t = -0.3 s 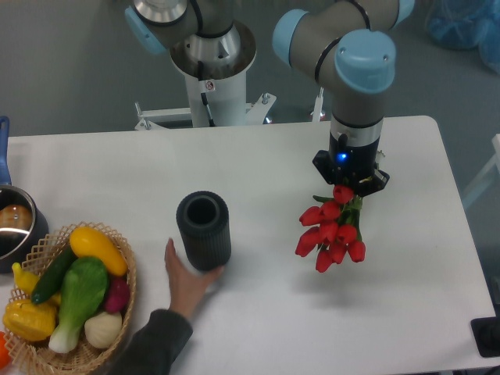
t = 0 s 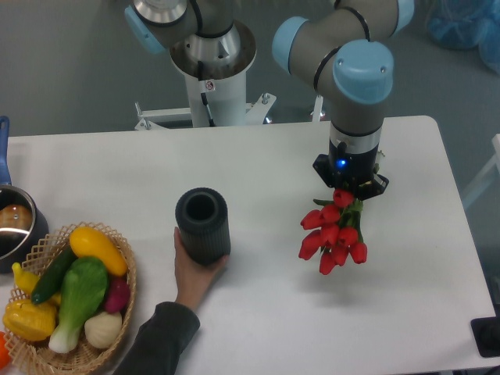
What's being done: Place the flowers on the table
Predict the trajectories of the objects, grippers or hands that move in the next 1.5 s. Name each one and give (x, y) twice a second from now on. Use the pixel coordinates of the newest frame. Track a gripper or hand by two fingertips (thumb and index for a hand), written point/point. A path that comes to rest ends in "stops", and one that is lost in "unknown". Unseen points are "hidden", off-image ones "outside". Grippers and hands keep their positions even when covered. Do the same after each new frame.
red tulip bouquet: (337, 227) (335, 237) (330, 257) (341, 262)
dark ribbed cylindrical vase: (202, 226) (174, 268) stops
robot gripper: (341, 198)/(352, 202) (338, 213)/(348, 216) (322, 216)/(344, 227) (316, 211)/(360, 231)
human hand: (227, 256)/(177, 229) (201, 304)/(148, 276) outside outside

